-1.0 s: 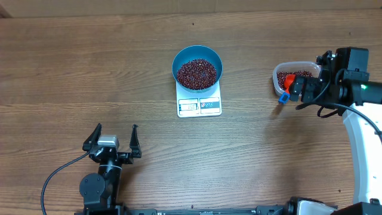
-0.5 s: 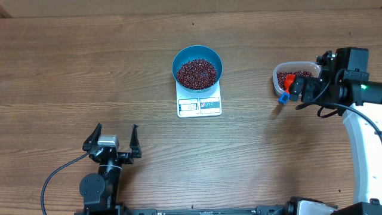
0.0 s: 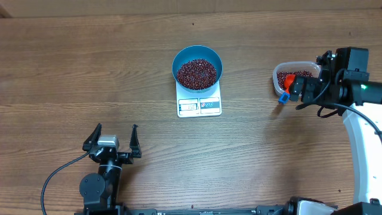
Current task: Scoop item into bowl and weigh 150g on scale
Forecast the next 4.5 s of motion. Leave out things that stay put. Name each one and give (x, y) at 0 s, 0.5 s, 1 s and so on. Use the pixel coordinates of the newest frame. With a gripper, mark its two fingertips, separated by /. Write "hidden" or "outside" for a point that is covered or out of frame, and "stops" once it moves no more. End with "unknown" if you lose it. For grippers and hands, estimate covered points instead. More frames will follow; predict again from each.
robot's right gripper: (291, 89)/(322, 95) (292, 78)/(322, 84) (288, 60)/(319, 60) (274, 100)/(305, 95) (271, 117)/(302, 111) (270, 122)/(300, 117) stops

